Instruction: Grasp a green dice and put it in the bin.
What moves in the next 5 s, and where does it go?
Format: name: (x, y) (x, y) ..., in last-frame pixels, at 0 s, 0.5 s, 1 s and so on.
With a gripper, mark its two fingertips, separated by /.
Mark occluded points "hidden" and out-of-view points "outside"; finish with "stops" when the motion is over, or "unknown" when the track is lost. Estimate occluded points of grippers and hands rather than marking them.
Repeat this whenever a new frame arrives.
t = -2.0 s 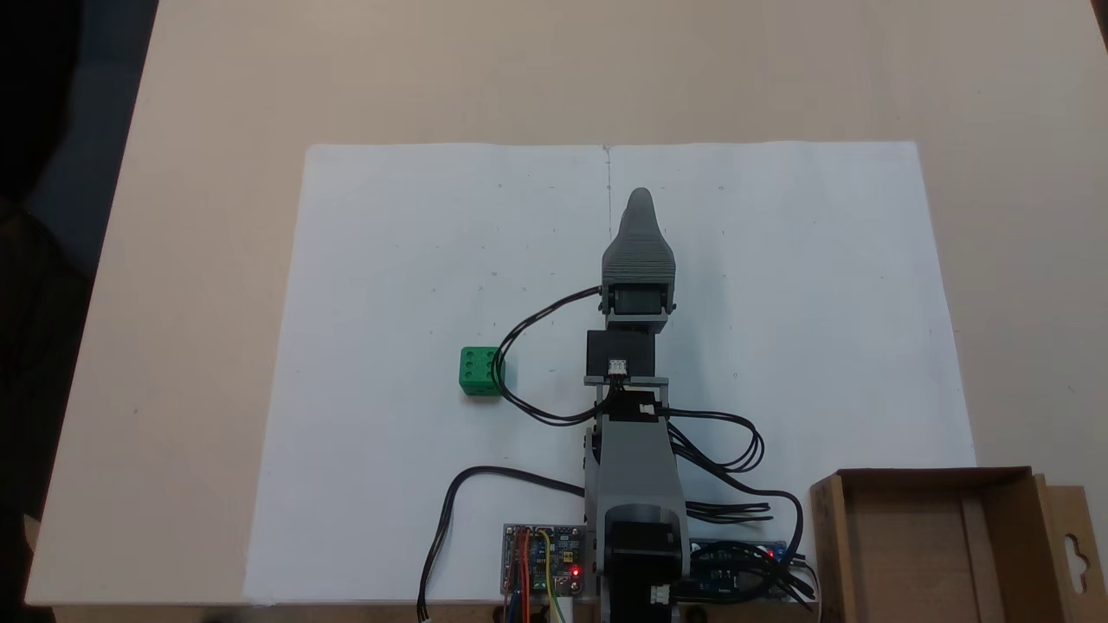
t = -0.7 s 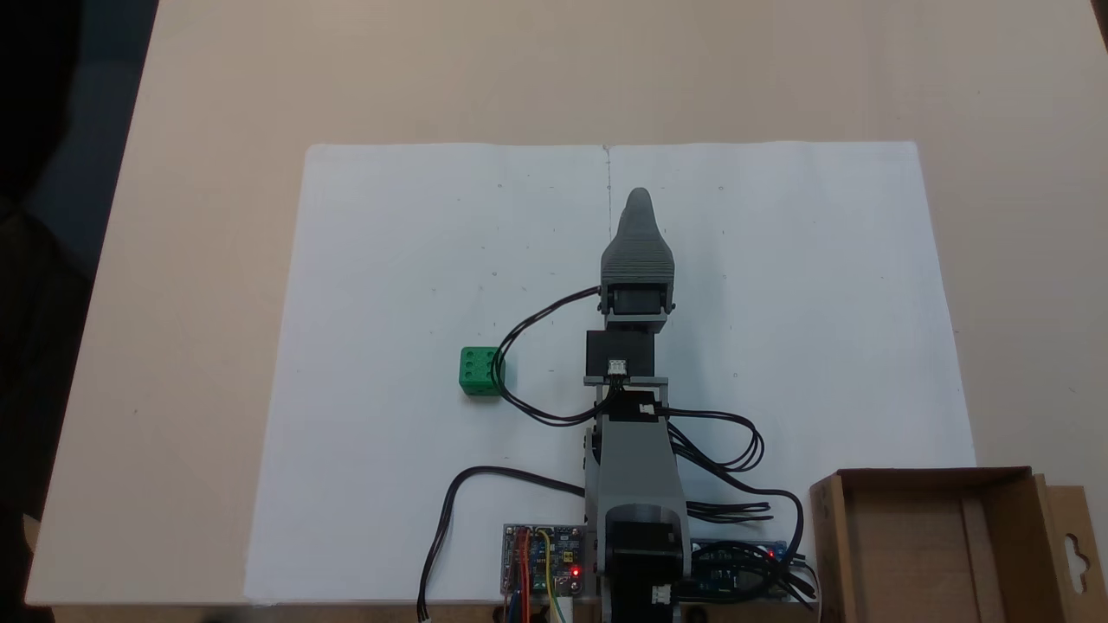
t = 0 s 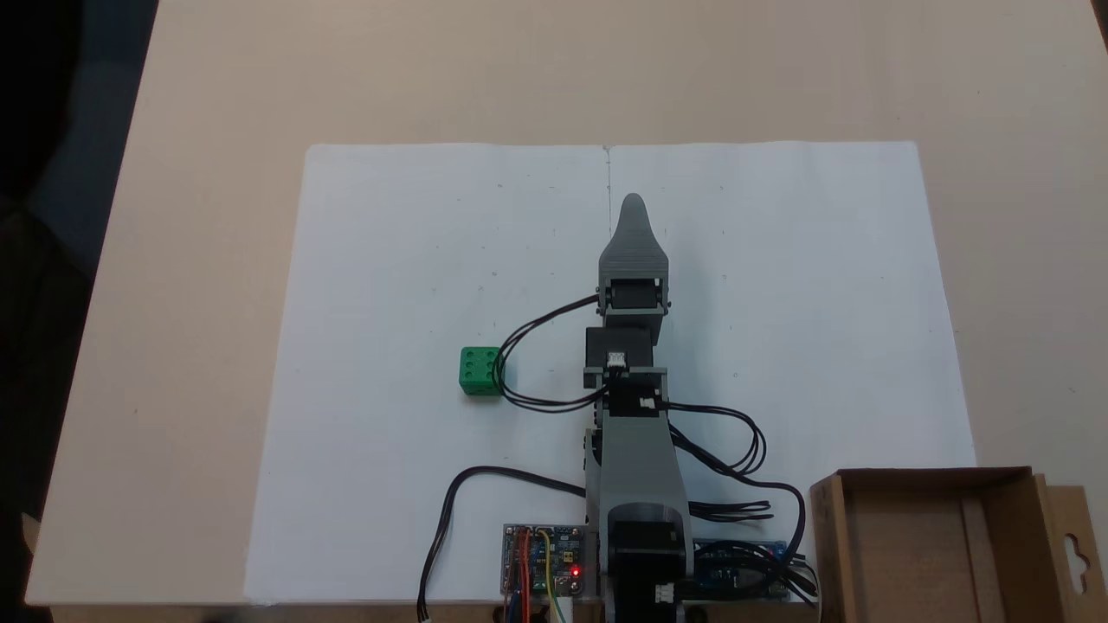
grey robot gripper: (632, 196)/(632, 206) (620, 180)/(620, 222) (602, 258)/(608, 311) (596, 271)/(601, 326) (562, 292)/(575, 337) (524, 299)/(545, 352) (506, 311)/(530, 364) (493, 326)/(519, 376) (480, 341)/(509, 388) (469, 348)/(506, 398) (462, 355)/(505, 408)

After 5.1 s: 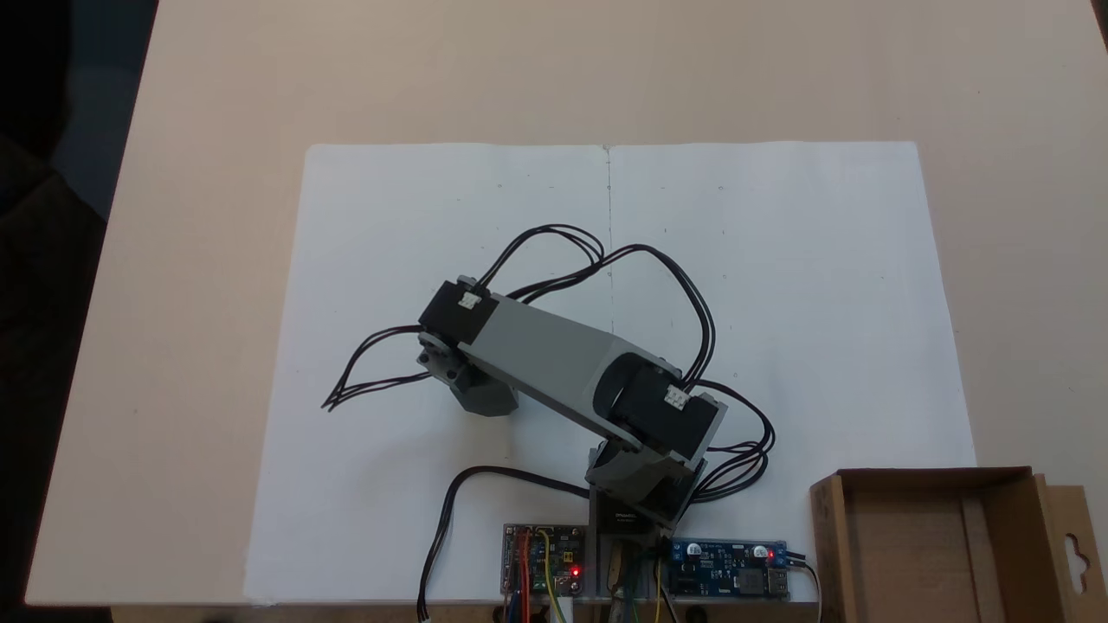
grey robot gripper: (462, 356)/(505, 410) (456, 356)/(500, 412) (452, 353)/(494, 407) (450, 352)/(489, 404) (451, 352)/(488, 404) (454, 351)/(489, 403) (462, 360)/(490, 403) (466, 365)/(490, 403) (467, 364)/(491, 402) (493, 308)/(513, 346) (613, 205)/(615, 246)

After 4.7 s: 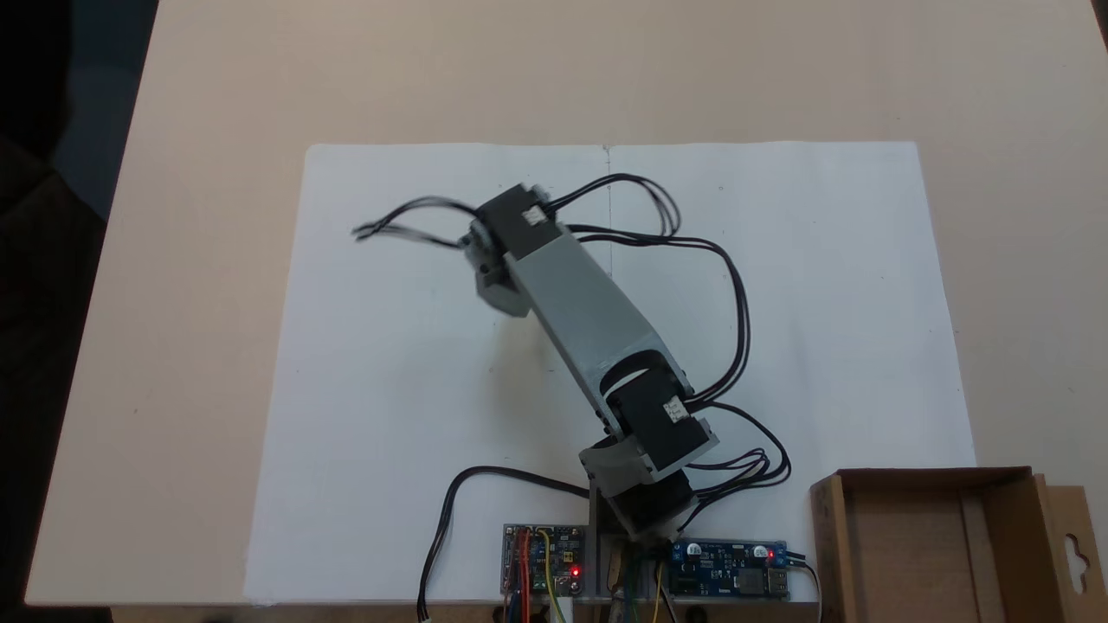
grey robot gripper: (507, 277)/(525, 313) (684, 157)/(675, 201) (892, 225)/(861, 251) (953, 360)/(915, 370) (978, 512)/(937, 506) (1003, 571)/(942, 561) (1050, 480)/(970, 482) (1001, 272)/(938, 304) (779, 134)/(753, 197) (662, 183)/(655, 242) (638, 209)/(636, 242)

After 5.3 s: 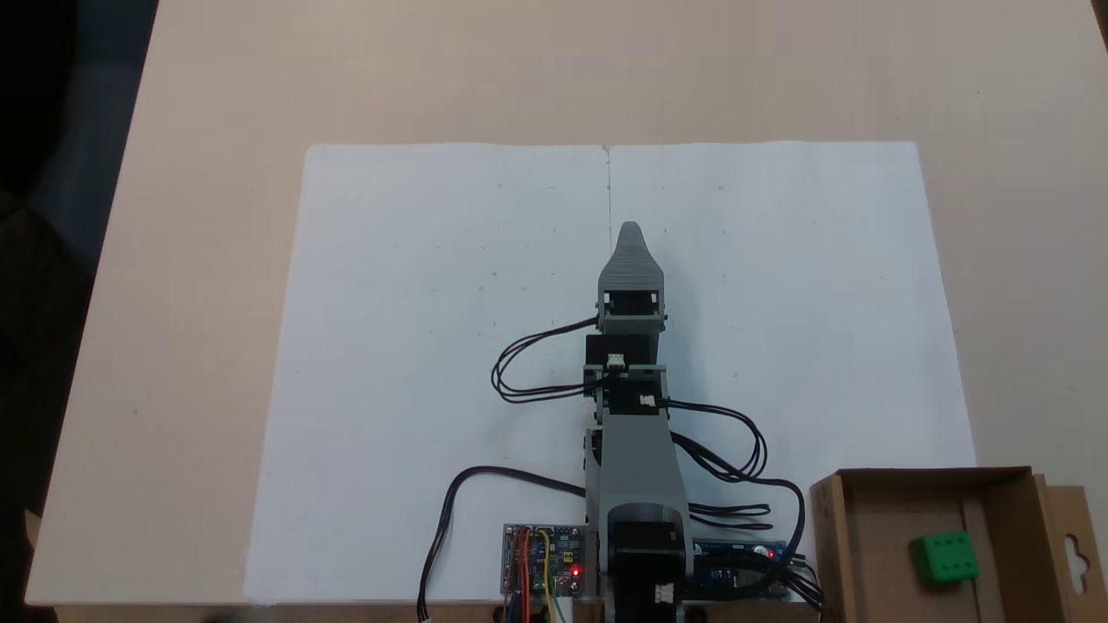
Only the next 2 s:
grey robot gripper: (630, 223)/(630, 237) (630, 197)/(630, 208) (633, 191)/(633, 201) stops

